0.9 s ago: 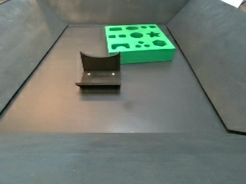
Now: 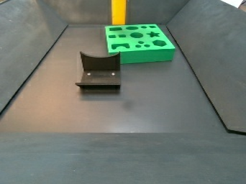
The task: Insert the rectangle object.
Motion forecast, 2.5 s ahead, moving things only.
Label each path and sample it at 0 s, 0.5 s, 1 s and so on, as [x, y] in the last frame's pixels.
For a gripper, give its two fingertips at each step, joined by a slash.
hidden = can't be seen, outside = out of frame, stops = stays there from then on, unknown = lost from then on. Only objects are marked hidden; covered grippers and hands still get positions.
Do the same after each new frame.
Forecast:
yellow rectangular peg: [119, 9] [113, 11] [117, 13] [117, 15] [116, 16] [115, 17]
robot gripper: outside outside [109, 5]/[125, 4] [108, 7]/[125, 6] [108, 9]/[124, 9] [107, 12]/[123, 11]

